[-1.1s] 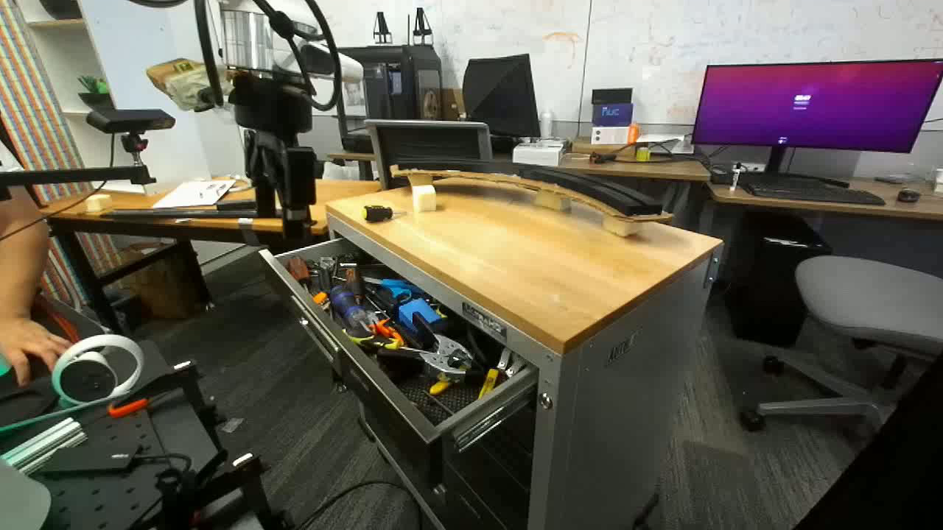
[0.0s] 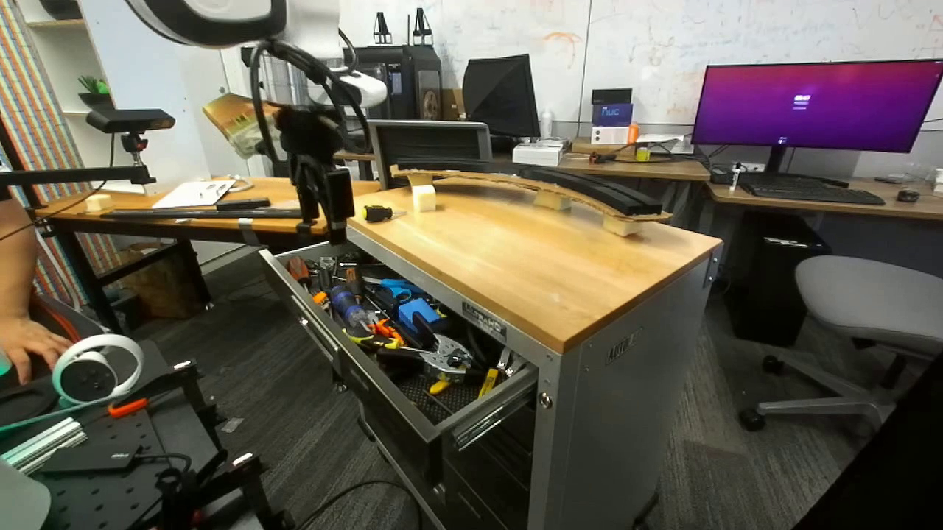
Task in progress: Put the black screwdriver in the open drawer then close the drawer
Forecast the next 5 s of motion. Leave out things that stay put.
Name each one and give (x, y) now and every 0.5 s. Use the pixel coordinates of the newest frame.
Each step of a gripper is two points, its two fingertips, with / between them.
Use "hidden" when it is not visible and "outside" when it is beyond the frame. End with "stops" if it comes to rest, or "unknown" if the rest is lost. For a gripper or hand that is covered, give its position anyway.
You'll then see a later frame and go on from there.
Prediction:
black screwdriver with yellow cap: (379, 213) (379, 213) (379, 213) (359, 217) (301, 228) (312, 267) (311, 272) (307, 274) (312, 272) (338, 263) (362, 255)
black metal tool drawer: (398, 333) (398, 333) (398, 333) (398, 333) (398, 333) (398, 333) (395, 334) (392, 336) (397, 334) (416, 325) (433, 318)
gripper: (339, 244)/(313, 222) (365, 238)/(341, 218) (385, 221)/(359, 207) (392, 218)/(380, 214) (313, 234)/(304, 229) (327, 250)/(305, 239) (310, 291)/(284, 273) (295, 295)/(275, 276) (284, 315)/(274, 301) (317, 304)/(314, 301) (358, 288)/(357, 287)

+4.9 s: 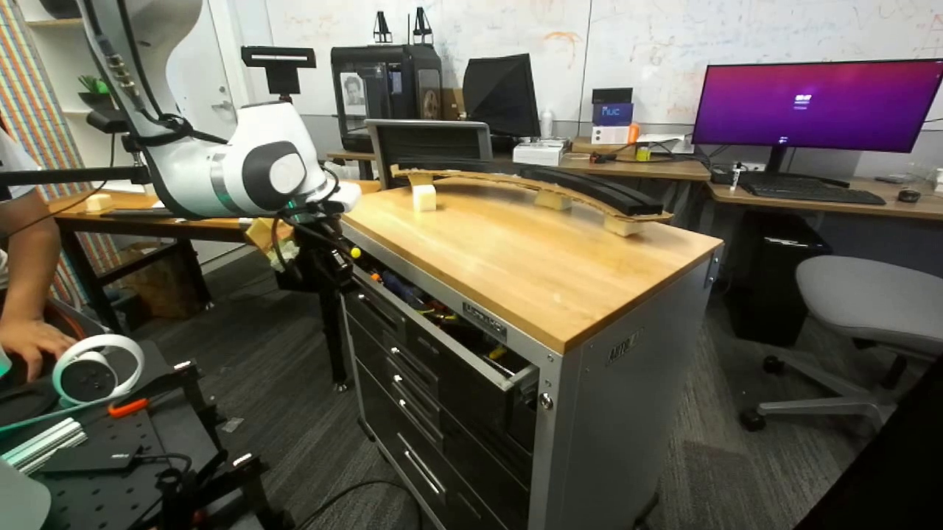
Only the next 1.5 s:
gripper: (347, 292)/(346, 291) (375, 281)/(372, 280) (370, 267)/(356, 259) (341, 229)/(317, 221)

